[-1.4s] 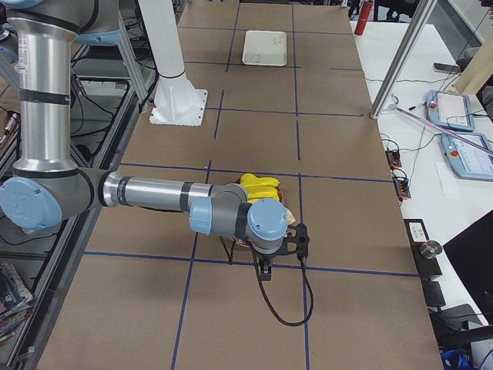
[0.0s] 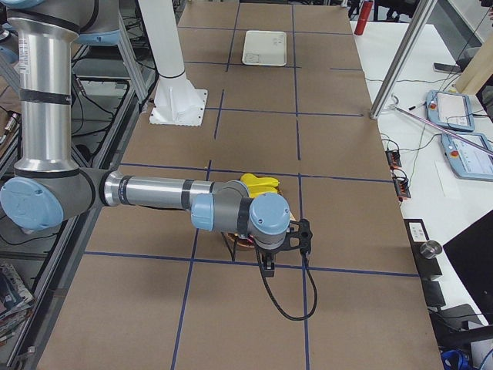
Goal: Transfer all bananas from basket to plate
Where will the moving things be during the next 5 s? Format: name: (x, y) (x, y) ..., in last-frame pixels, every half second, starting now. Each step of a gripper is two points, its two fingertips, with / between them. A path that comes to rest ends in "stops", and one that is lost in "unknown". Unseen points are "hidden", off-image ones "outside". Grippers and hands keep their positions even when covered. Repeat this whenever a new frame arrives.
robot's right gripper: (268, 238)/(269, 267) (274, 222)/(277, 250) (275, 204)/(279, 230) (264, 208)/(270, 233) (251, 202)/(257, 225) (249, 203)/(255, 224) (245, 205)/(251, 225) (244, 208)/(250, 225) stops

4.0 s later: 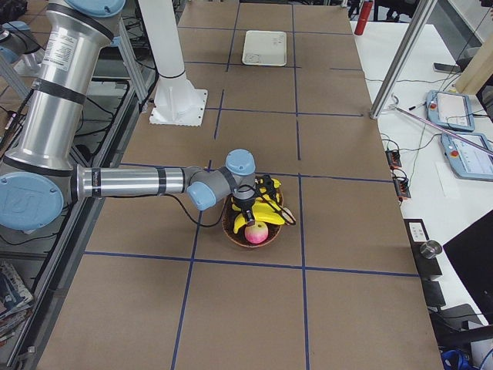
curved yellow banana: (259, 219) (259, 219) (259, 219) (260, 219) (262, 219) (263, 219) (264, 217) (276, 176) (288, 135) (301, 95) (289, 78)
robot's left gripper: outside outside outside outside outside outside outside outside outside outside (289, 3)/(292, 1)
robot's right gripper: (245, 211)/(249, 224) (245, 212)/(249, 224) (246, 211)/(250, 223) (248, 212)/(252, 223) (249, 211)/(253, 223) (249, 214)/(252, 223) (252, 212)/(255, 222) (258, 189)/(260, 201) (277, 139)/(278, 151) (284, 89)/(284, 101) (274, 62)/(274, 73)

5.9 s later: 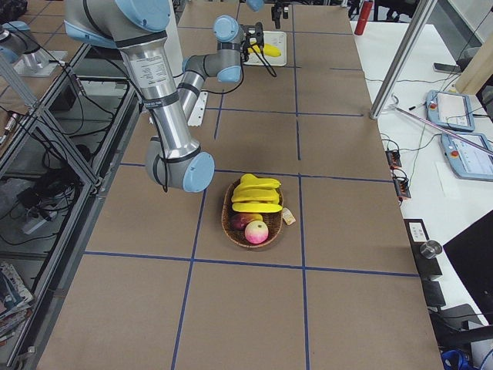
curved yellow banana: (265, 50) (264, 49) (263, 47) (263, 46) (262, 46) (264, 47) (268, 49) (270, 44) (271, 38) (272, 32) (271, 34)
robot's left gripper: (278, 30)/(285, 20) (264, 41)/(270, 32) (259, 49)/(265, 40) (258, 52)/(263, 44) (259, 53)/(261, 49) (259, 53)/(262, 49) (268, 56)/(272, 54) (266, 45)/(268, 47) (267, 41)/(268, 44) (274, 34)/(274, 39) (274, 31)/(275, 36)
robot's right gripper: (247, 44)/(248, 54) (244, 40)/(246, 51) (244, 40)/(246, 50) (245, 40)/(246, 50) (245, 39)/(246, 51) (244, 33)/(247, 55) (248, 37)/(250, 58) (258, 54)/(259, 75) (264, 80)/(264, 98) (262, 89)/(264, 106) (262, 89)/(264, 106)

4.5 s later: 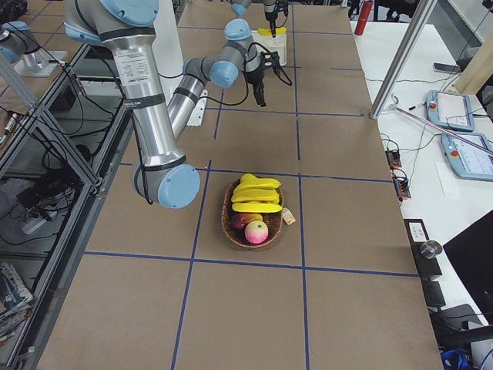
robot's left gripper: (274, 34)/(274, 38) (274, 30)/(275, 36) (275, 27)/(276, 36) (277, 18)/(279, 26) (272, 27)/(276, 34) (269, 32)/(273, 39) stops
robot's right gripper: (262, 89)/(264, 106) (262, 89)/(264, 106) (264, 93)/(265, 110) (263, 115)/(266, 132) (258, 135)/(262, 152) (257, 156)/(261, 173) (257, 163)/(260, 180) (254, 173)/(256, 187) (251, 175)/(254, 187) (250, 178)/(252, 190) (249, 181)/(250, 191)

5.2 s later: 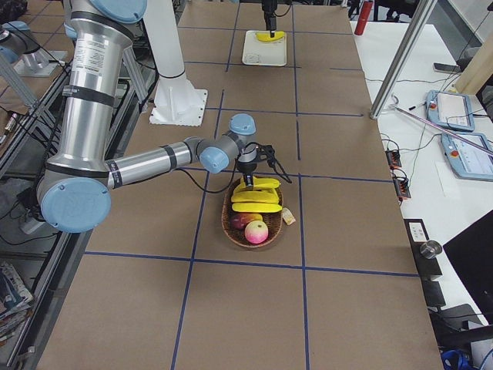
yellow banana: (257, 183) (257, 174) (261, 149) (270, 112) (272, 84) (261, 73) (251, 62) (250, 62) (248, 62) (248, 61) (253, 60)
robot's left gripper: (269, 31)/(273, 38) (269, 31)/(272, 38) (268, 32)/(272, 38) (267, 40)/(270, 44) (269, 49)/(275, 46) (265, 53)/(271, 48) (255, 59)/(260, 55) (249, 63)/(253, 59) (248, 65)/(252, 61) (248, 68)/(249, 67) (248, 68)/(249, 67)
robot's right gripper: (248, 182)/(250, 191) (247, 174)/(248, 182) (251, 154)/(252, 163) (264, 110)/(265, 119) (260, 77)/(260, 85) (244, 66)/(244, 74) (239, 61)/(240, 69) (237, 61)/(238, 69) (236, 61)/(237, 69) (236, 60)/(237, 68) (235, 55)/(237, 71)

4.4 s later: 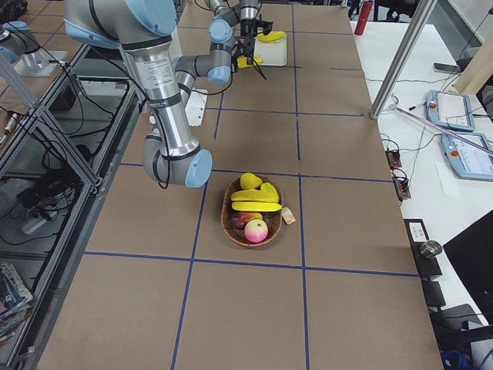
yellow banana: (247, 62) (252, 60) (257, 59) (261, 56) (263, 47) (265, 38) (267, 38) (268, 40) stops
robot's left gripper: (248, 68)/(250, 65) (248, 68)/(249, 67) (253, 67)/(255, 66) (266, 59)/(268, 60) (267, 44)/(268, 47) (269, 37)/(271, 40) (271, 38)/(272, 41) (272, 39)/(273, 42) (272, 35)/(275, 43) (272, 34)/(275, 42) (271, 41)/(276, 46)
robot's right gripper: (236, 60)/(237, 68) (235, 57)/(237, 70) (235, 52)/(237, 71) (243, 59)/(244, 79) (249, 70)/(250, 89) (252, 74)/(253, 93) (254, 75)/(254, 94) (254, 75)/(254, 94) (256, 78)/(256, 97) (259, 101)/(258, 121) (253, 134)/(251, 153)

